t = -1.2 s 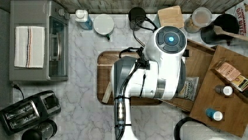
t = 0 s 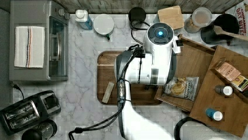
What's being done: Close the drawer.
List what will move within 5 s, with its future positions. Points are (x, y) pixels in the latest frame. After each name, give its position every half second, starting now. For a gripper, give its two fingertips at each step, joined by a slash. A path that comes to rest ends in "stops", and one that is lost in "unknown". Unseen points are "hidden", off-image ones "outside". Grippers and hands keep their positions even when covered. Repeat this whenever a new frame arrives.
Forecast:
robot gripper: (160, 62)/(153, 77) (159, 62)/(153, 77) (159, 63)/(153, 77) (158, 63)/(153, 77) (162, 64)/(156, 77) (166, 64)/(161, 77) (177, 67)/(172, 80) (190, 72)/(184, 84) (202, 76)/(197, 87) stops

